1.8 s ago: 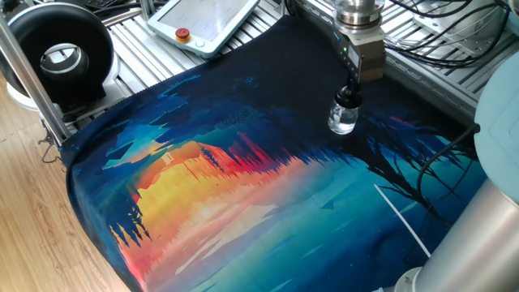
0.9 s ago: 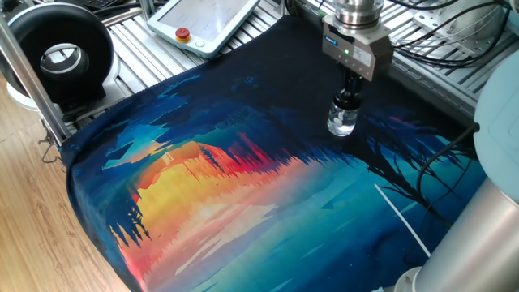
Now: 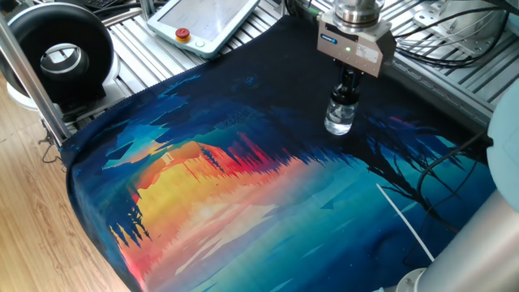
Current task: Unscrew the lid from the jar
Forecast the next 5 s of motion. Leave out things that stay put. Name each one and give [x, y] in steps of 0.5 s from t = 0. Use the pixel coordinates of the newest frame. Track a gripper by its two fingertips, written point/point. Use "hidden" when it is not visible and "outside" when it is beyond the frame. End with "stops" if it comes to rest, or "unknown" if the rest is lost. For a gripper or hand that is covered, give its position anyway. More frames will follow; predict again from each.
black jar lid: [345, 95] [345, 92] [353, 87] [354, 84] [350, 83] [348, 83] stops
robot gripper: [341, 90]/[352, 93] [341, 87]/[352, 90] [349, 82]/[359, 85] [349, 79]/[360, 83] [346, 79]/[356, 83] [344, 78]/[354, 82] [342, 78]/[352, 83] stops

